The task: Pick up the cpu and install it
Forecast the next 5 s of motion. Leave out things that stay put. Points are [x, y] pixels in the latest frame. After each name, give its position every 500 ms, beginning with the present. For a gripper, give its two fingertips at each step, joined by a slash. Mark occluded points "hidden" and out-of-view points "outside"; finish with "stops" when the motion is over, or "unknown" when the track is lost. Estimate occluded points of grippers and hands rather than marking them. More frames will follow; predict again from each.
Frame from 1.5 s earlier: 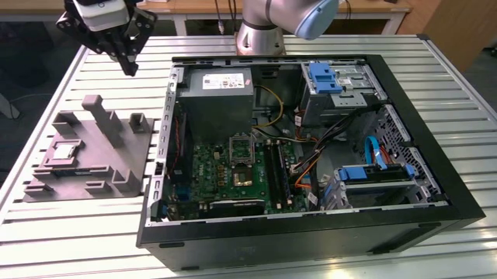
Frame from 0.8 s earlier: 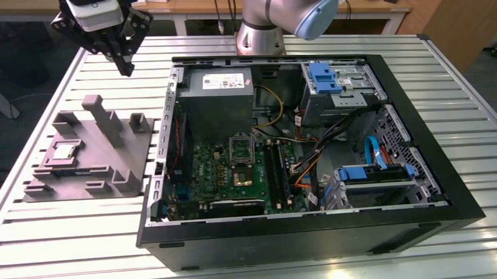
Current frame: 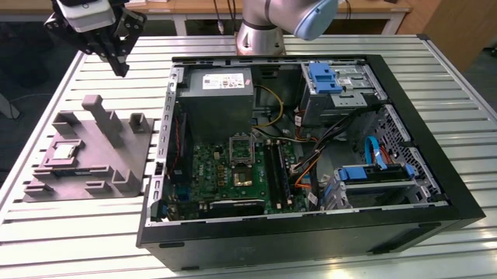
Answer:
gripper: [124, 76]/[124, 76] [122, 76]/[122, 76] [122, 76]/[122, 77] [122, 77]/[122, 77] [120, 77]/[119, 77] [112, 78]/[112, 78] [103, 79]/[102, 79] [91, 81]/[91, 81] [80, 82]/[80, 82] [66, 83]/[66, 83] [53, 85]/[52, 85]

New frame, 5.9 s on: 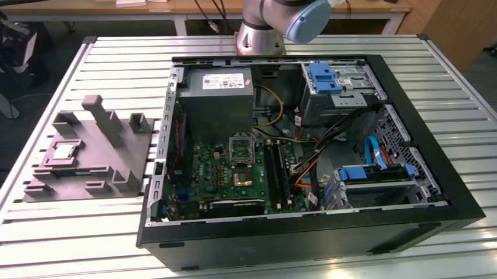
gripper: [30, 88]/[29, 88] [20, 89]/[19, 89] [18, 89]/[18, 89] [18, 89]/[17, 89] [14, 90]/[13, 90] [12, 90]/[11, 90] [11, 90]/[11, 90] [11, 90]/[11, 90] [18, 90]/[4, 90] [23, 89]/outside [26, 88]/outside

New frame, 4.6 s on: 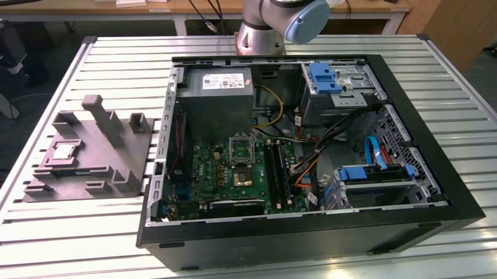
gripper: [24, 89]/outside [26, 88]/outside [26, 88]/outside [27, 88]/outside [28, 89]/outside [32, 93]/outside [35, 97]/[0, 99] [38, 101]/[4, 103] [40, 103]/[6, 106] [41, 104]/[7, 107] [43, 108]/[10, 110]

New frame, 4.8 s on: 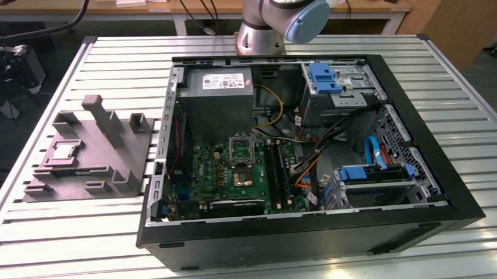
gripper: [42, 106]/[9, 109] [44, 110]/[11, 112] [45, 114]/[14, 115] [47, 116]/[16, 117] [49, 119]/[18, 120] [52, 122]/[22, 123] [53, 123]/[23, 124] [53, 123]/[23, 124] [53, 123]/[23, 124] [54, 124]/[24, 124] [56, 127]/[26, 127]

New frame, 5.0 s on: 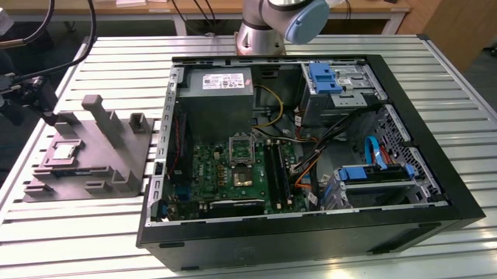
gripper: [56, 127]/[26, 127] [59, 130]/[30, 130] [61, 134]/[32, 134] [63, 137]/[35, 137] [64, 139]/[36, 139] [65, 139]/[37, 140] [65, 139]/[37, 140] [65, 140]/[37, 140] [67, 142]/[39, 142] [69, 145]/[42, 145] [71, 148]/[44, 148]

